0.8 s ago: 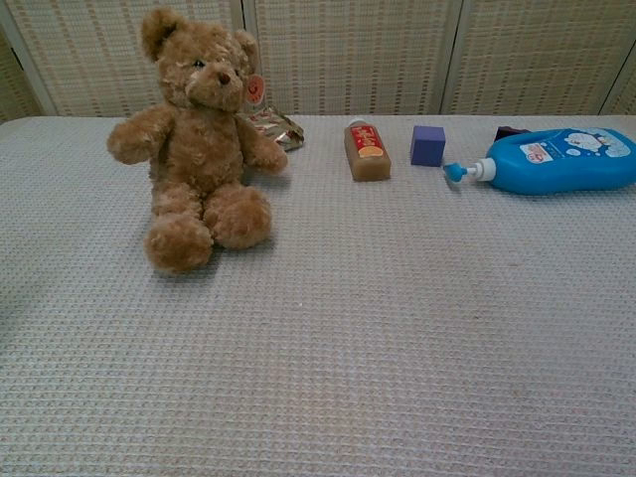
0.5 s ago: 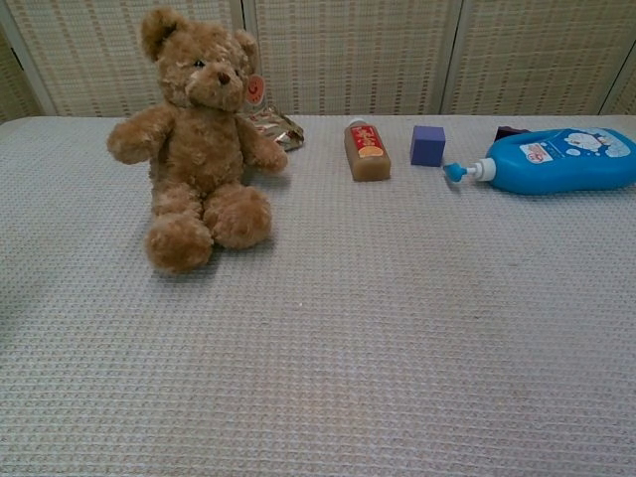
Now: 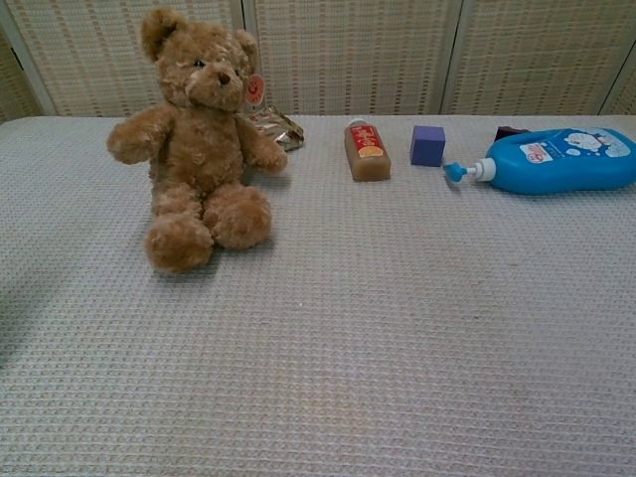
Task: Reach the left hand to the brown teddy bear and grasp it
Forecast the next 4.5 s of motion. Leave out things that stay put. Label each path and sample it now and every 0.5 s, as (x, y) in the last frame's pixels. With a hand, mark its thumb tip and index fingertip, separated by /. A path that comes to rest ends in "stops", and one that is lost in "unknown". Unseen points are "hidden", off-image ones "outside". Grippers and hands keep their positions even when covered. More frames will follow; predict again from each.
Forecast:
left robot hand: outside (48, 219)/(48, 137) (130, 186)/(115, 122) (173, 162)/(152, 103) (173, 151)/(144, 97) (161, 156)/(142, 113) (152, 166)/(140, 132) (153, 166)/(141, 133) (155, 167)/(144, 133) (159, 171)/(148, 137)

